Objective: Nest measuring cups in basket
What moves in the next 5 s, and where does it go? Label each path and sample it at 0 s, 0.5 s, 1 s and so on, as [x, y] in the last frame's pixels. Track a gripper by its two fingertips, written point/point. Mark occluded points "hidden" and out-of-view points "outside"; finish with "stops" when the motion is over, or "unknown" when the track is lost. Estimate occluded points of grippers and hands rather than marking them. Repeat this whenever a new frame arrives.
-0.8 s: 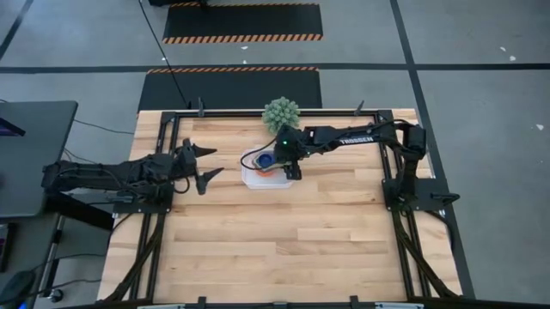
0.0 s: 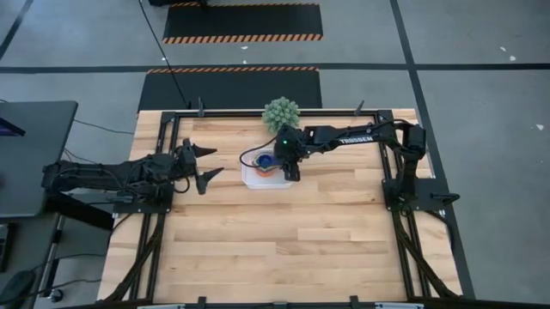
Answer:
robot's right gripper: [280, 170]/[281, 159] [282, 169]/[281, 158] [282, 168]/[282, 159] [282, 168]/[282, 160] [283, 169]/[282, 154] [293, 167]/[293, 152] [304, 166]/[305, 150] [318, 171]/[319, 155] [325, 179]/[326, 163] [331, 188]/[329, 172] [332, 188]/[330, 172]

